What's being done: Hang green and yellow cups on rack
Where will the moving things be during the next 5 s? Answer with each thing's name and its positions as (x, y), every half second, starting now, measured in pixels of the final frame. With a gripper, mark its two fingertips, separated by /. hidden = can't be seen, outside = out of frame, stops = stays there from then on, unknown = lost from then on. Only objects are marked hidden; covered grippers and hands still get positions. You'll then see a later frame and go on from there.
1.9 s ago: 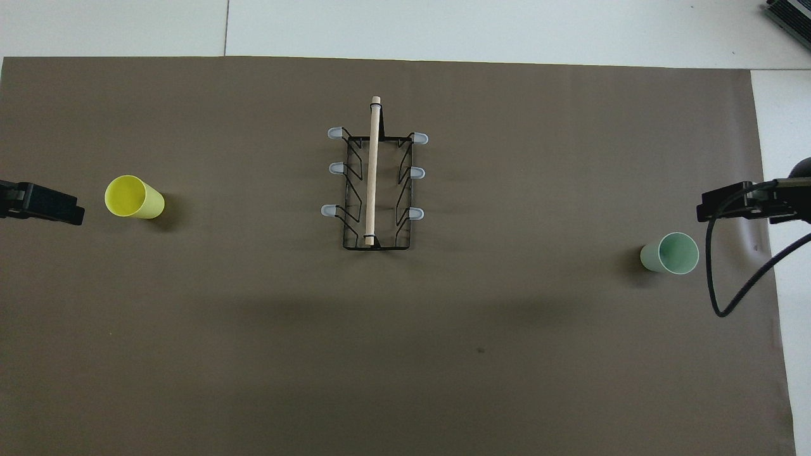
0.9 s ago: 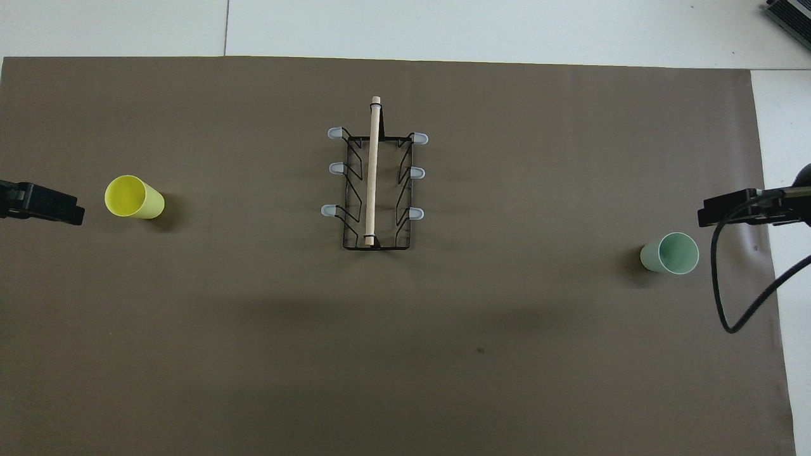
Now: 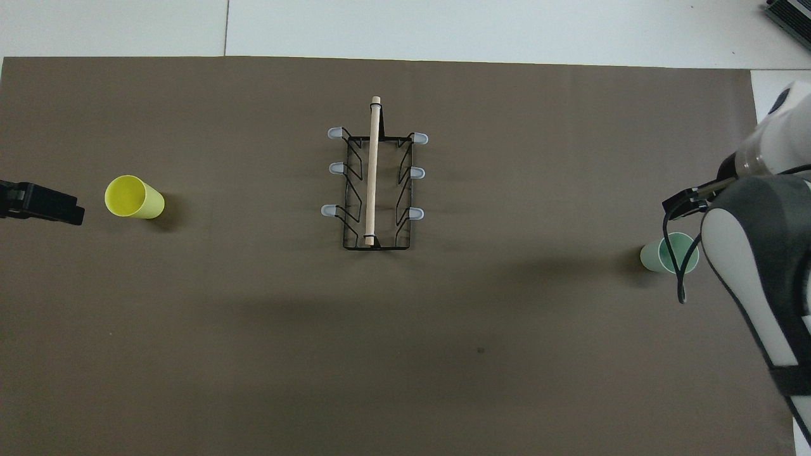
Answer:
green cup: (670, 253) (670, 253) (670, 253) (670, 253) (670, 253) (670, 253) (672, 253) (674, 251) (666, 249) (647, 244) (638, 234)
robot's right gripper: (733, 192)/(674, 211) (667, 180)/(635, 222) (630, 208)/(627, 255) (622, 228)/(631, 273) (640, 235)/(651, 279) (650, 235)/(662, 279) (659, 229)/(671, 272) (666, 229)/(679, 270) (661, 229)/(670, 260) (630, 228)/(629, 261) (632, 212)/(619, 245)

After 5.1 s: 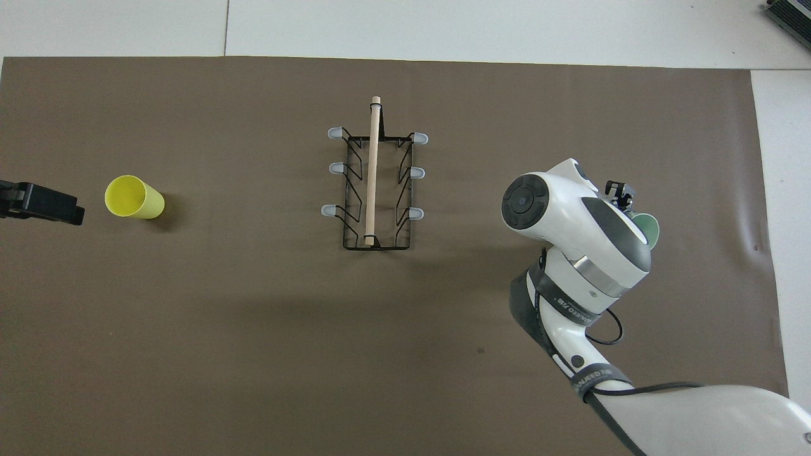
green cup: (636, 232) hidden (560, 198) (510, 165) (476, 165) (445, 174) (437, 191) (432, 201) (424, 210) (418, 212) (412, 210)
robot's left gripper: (75, 216)/(4, 210) (75, 216)/(4, 210) (75, 216)/(4, 210) (75, 216)/(4, 210) (75, 216)/(4, 210) (75, 216)/(4, 210) (68, 214)/outside (48, 187)/outside (45, 146)/(5, 186) (33, 148)/(27, 199) (60, 188)/(67, 235)
robot's right gripper: (631, 209)/(616, 242) (612, 200)/(586, 229) (573, 190)/(543, 216) (514, 147)/(482, 162) (472, 138)/(442, 150) (449, 165)/(421, 180) (441, 175)/(414, 198) (435, 185)/(409, 213) (425, 192)/(400, 222) (418, 195)/(395, 225) (412, 188)/(389, 218)

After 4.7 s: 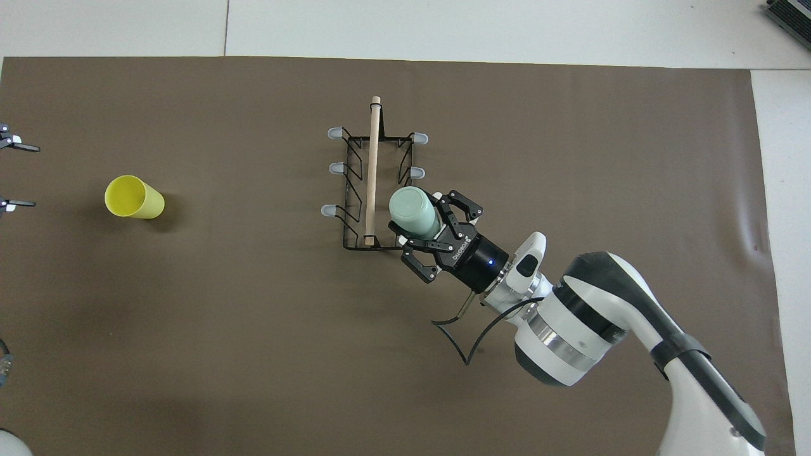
yellow cup: (134, 198) (134, 198) (134, 198) (140, 198) (152, 198) (163, 193) (150, 177) (193, 161) (250, 174) (282, 176) (302, 177)
robot's left gripper: (41, 172)/(41, 221) (80, 189)/(95, 230) (113, 192)/(136, 226) (134, 190)/(159, 222) (149, 184)/(174, 219) (160, 179)/(177, 208) (135, 142)/(156, 176) (186, 128)/(192, 167) (254, 149)/(237, 180) (296, 148)/(270, 174) (320, 161)/(289, 182)
robot's right gripper: (412, 192)/(389, 221) (413, 189)/(390, 219) (414, 194)/(392, 222) (425, 190)/(394, 229) (475, 167)/(436, 205) (560, 131)/(521, 175) (624, 129)/(590, 174) (662, 141)/(633, 188) (723, 151)/(691, 202) (743, 174)/(690, 209) (763, 212)/(697, 212)

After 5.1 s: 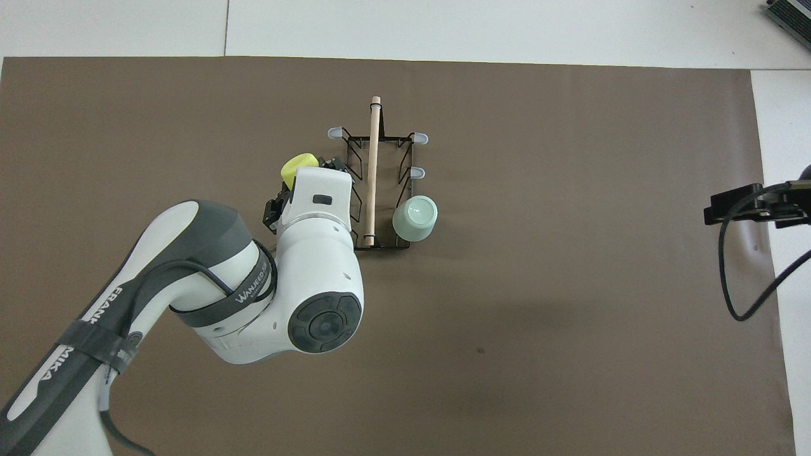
yellow cup: (303, 179) (317, 201) (317, 209) (328, 211) (332, 220) stops
robot's left gripper: (320, 163)/(289, 184) (332, 185)/(301, 206) (332, 192)/(302, 213) (345, 194)/(313, 214) (351, 191)/(305, 214) (330, 172)/(278, 188) (271, 171)/(214, 172) (162, 196)/(99, 187) (118, 196)/(51, 185) (101, 208)/(33, 196) (101, 215)/(32, 203)
robot's right gripper: (776, 219)/(709, 217) (781, 230)/(713, 224) (755, 231)/(686, 228) (752, 234)/(685, 231) stops

